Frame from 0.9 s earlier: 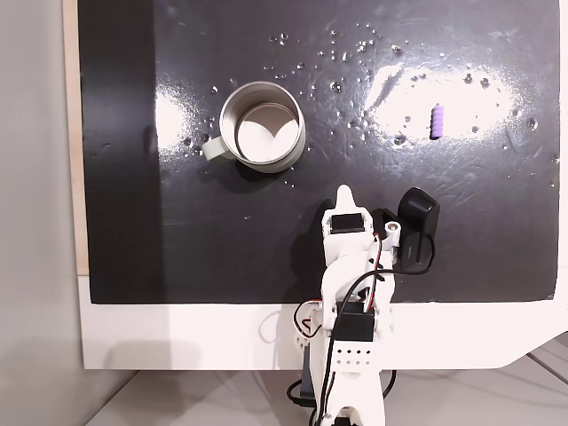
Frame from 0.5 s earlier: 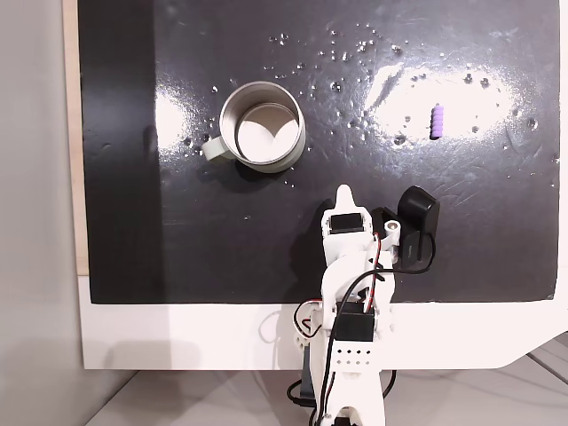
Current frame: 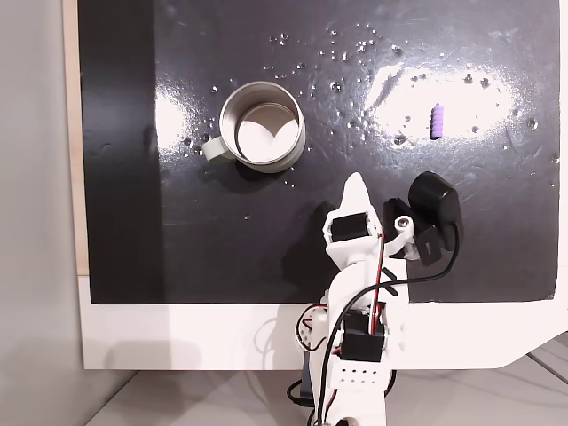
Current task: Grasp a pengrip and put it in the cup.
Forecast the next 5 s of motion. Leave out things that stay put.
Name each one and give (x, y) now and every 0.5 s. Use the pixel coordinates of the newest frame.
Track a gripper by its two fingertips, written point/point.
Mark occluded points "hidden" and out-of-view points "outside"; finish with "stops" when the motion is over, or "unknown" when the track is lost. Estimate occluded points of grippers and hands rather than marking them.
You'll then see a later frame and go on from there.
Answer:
purple pen grip: (437, 122) (437, 122) hidden (437, 122) hidden hidden hidden (419, 128) hidden hidden hidden
gripper: (362, 184)/(362, 184) (409, 133)/(409, 133) (452, 82)/(452, 82) (464, 84)/(462, 82) (450, 128)/(427, 116) (439, 137)/(415, 127) (440, 126)/(439, 126) (442, 125)/(442, 125) (394, 119)/(394, 118) (309, 129)/(309, 128) (269, 128)/(266, 125)

